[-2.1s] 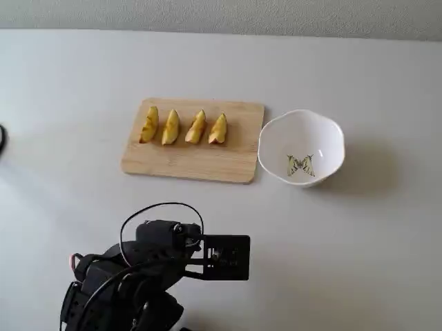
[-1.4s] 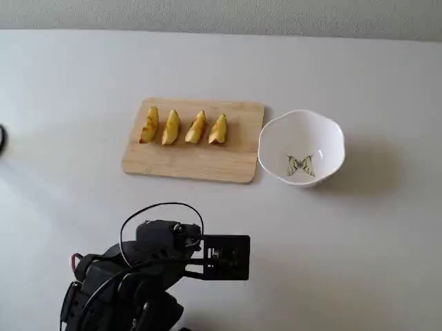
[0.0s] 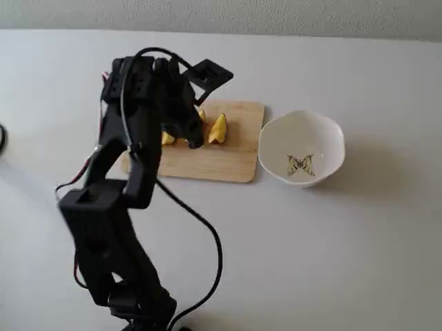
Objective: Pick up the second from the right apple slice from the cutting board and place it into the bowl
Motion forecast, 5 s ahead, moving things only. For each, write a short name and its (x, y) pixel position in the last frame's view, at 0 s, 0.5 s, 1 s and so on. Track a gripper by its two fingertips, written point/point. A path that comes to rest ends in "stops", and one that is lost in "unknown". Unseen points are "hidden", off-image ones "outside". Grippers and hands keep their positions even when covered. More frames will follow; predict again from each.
apple slice: (196, 128) (196, 128) (196, 128) (195, 128) (199, 110) (213, 66) (259, 112) (305, 158) (290, 140) stops
gripper: (195, 139)/(177, 124) (199, 131)/(182, 117) (203, 138)/(187, 126) (203, 136)/(196, 131) (184, 123)/(179, 117) (223, 75)/(221, 63) (292, 108)/(295, 97) (299, 146)/(309, 114) (263, 91)/(265, 70) (131, 52)/(131, 52) (128, 132)/(128, 132)

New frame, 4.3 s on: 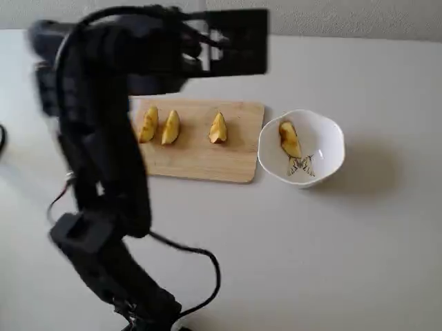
gripper: (192, 53)/(192, 52) (110, 97)/(110, 97) (195, 179)/(195, 179) (213, 227)/(213, 227) stops

